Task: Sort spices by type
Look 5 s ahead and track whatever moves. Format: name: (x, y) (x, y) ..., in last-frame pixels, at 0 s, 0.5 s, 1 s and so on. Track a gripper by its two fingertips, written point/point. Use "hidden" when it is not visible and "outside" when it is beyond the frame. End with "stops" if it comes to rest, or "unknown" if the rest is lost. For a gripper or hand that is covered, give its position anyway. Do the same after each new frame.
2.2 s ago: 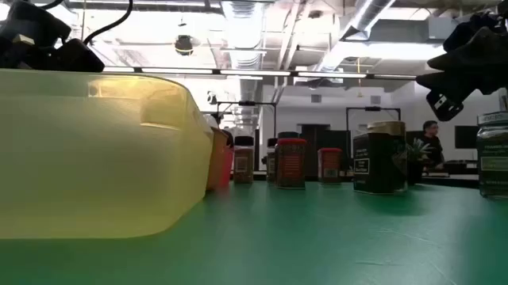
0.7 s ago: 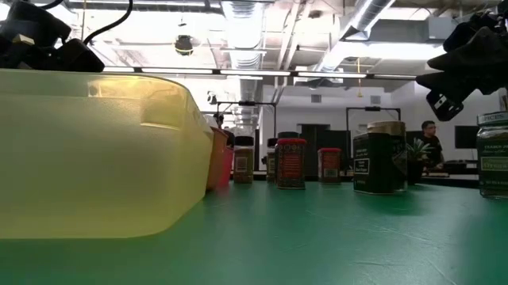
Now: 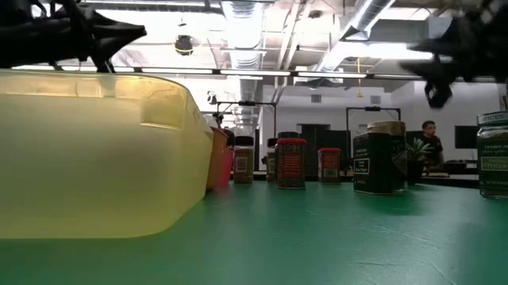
glass spice jar with green label and silver lid: (498, 155) (498, 155) (498, 155) (498, 155) (498, 155) (498, 155) (498, 155) (498, 155) (498, 155) (465, 131) (415, 96)
robot's left gripper: (148, 33)/(148, 33) (145, 23)/(145, 23) (154, 13)/(154, 13) (167, 11)/(168, 5) (181, 17)/(186, 2) (177, 19)/(182, 6) (177, 23)/(183, 9) (174, 26)/(180, 12) stops
robot's right gripper: (404, 45)/(396, 61) (410, 6)/(401, 24) (374, 20)/(374, 32) (342, 53)/(347, 61) (337, 84)/(342, 95) (426, 66)/(424, 81) (477, 89)/(481, 98) (492, 106)/(499, 115) (500, 132)/(506, 137) (504, 137)/(506, 140) (428, 73)/(431, 90)

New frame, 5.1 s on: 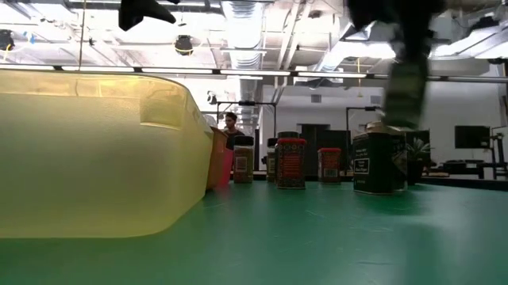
glass spice jar with green label and silver lid: (406, 89) (296, 68) (233, 73) (225, 59) (221, 50) (223, 50) (228, 52) (231, 50) (213, 52) (181, 81) hidden
robot's left gripper: (177, 25)/(181, 9) (194, 31)/(195, 15) (157, 25)/(159, 9) (162, 35)/(164, 21) (202, 46)/(205, 24) (228, 56)/(228, 32) (229, 54)/(229, 40) (229, 55)/(229, 42) (216, 53)/(215, 41) (172, 90)/(173, 82) (167, 108)/(174, 105)
robot's right gripper: (404, 58)/(405, 78) (298, 47)/(303, 64) (239, 50)/(244, 67) (217, 48)/(224, 64) (229, 26)/(233, 44) (232, 27)/(234, 44) (237, 28)/(238, 46) (230, 23)/(233, 42) (228, 19)/(232, 45) (244, 5)/(251, 30) outside/(245, 18)

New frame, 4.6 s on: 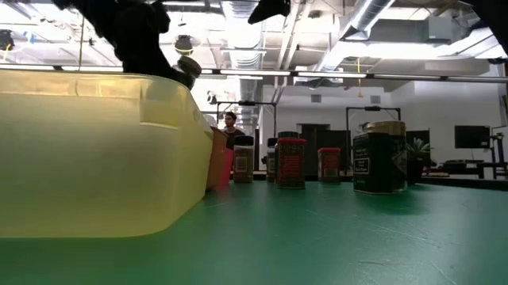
spice jar with black lid: (288, 158) (288, 158) (288, 158) (288, 158) (288, 158) (288, 158) (288, 158) (288, 158) (286, 157) (262, 116) (238, 76)
robot's left gripper: (174, 90)/(176, 83) (167, 110)/(175, 108) (157, 134)/(166, 133) (148, 148)/(159, 145) (147, 138)/(160, 136) (144, 117)/(156, 113) (148, 84)/(161, 76) (154, 58)/(166, 46) (157, 53)/(165, 40) (164, 63)/(170, 52) (200, 71)/(209, 61)
robot's right gripper: outside/(249, 25) outside/(245, 16) outside/(268, 23) (280, 18)/(290, 35) (282, 42)/(293, 54) (280, 93)/(294, 100) (278, 121)/(296, 126) (277, 136)/(294, 141) (282, 145)/(293, 147) (259, 102)/(270, 108) (234, 48)/(247, 62)

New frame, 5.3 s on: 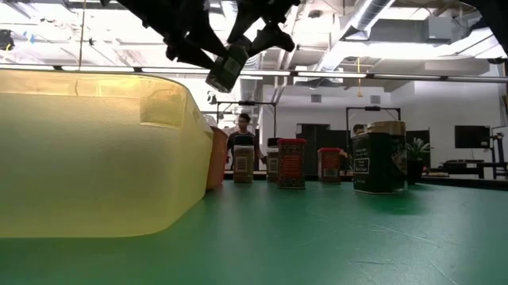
spice jar with black lid: (229, 64) (229, 64) (219, 69) (201, 92) (199, 102) (201, 103) (201, 89) (213, 85) hidden hidden hidden
robot's left gripper: (217, 70)/(229, 59) (227, 78)/(234, 72) (223, 74)/(229, 67) (194, 110)/(202, 105) (195, 130)/(208, 126) (195, 109)/(210, 105) (193, 111)/(209, 107) (216, 85)/(230, 82) (212, 113)/(228, 112) (200, 138)/(215, 139) (199, 149)/(212, 152)
robot's right gripper: (229, 44)/(243, 59) (229, 43)/(243, 58) (229, 34)/(246, 57) (246, 17)/(261, 40) (243, 15)/(259, 39) (243, 16)/(259, 39) (260, 10)/(273, 33) (264, 5)/(277, 29) (273, 6)/(285, 28) (271, 0)/(283, 24) outside/(278, 20)

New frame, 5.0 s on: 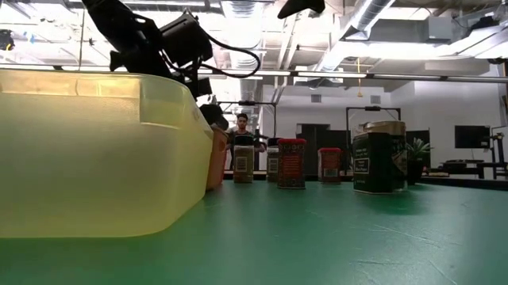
robot's left gripper: (199, 149)/(212, 152) (199, 150)/(213, 154) (203, 138)/(217, 139) (213, 132)/(226, 126) (204, 150)/(215, 150) (203, 152)/(213, 153) (198, 150)/(208, 153) (192, 157)/(202, 160) (192, 159)/(204, 161) (186, 168)/(204, 171) (186, 171)/(201, 173)
robot's right gripper: outside/(278, 20) outside/(278, 20) outside/(278, 21) outside/(285, 21) outside/(298, 5) outside outside outside stops

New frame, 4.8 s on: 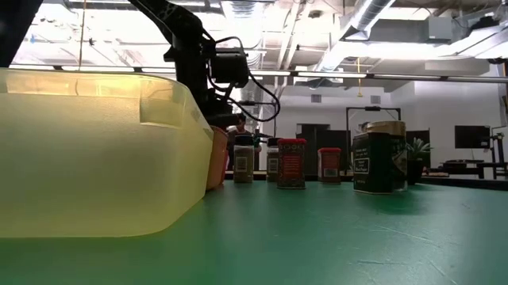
spice jar with black lid: hidden hidden hidden hidden hidden hidden (195, 78) (197, 65) (200, 49) (202, 32) (206, 13)
robot's left gripper: (192, 169)/(209, 171) (159, 170)/(173, 174) (169, 173)/(177, 175) (173, 166)/(180, 167) (181, 139)/(190, 137) (197, 110)/(203, 108) (185, 95)/(193, 88) (194, 81)/(199, 74) (195, 79)/(199, 72) (201, 44)/(205, 35) (204, 18)/(209, 8)
robot's right gripper: outside outside outside outside outside outside/(270, 14) outside/(230, 19) (204, 20)/(214, 41) (198, 11)/(211, 37) outside/(216, 21) outside

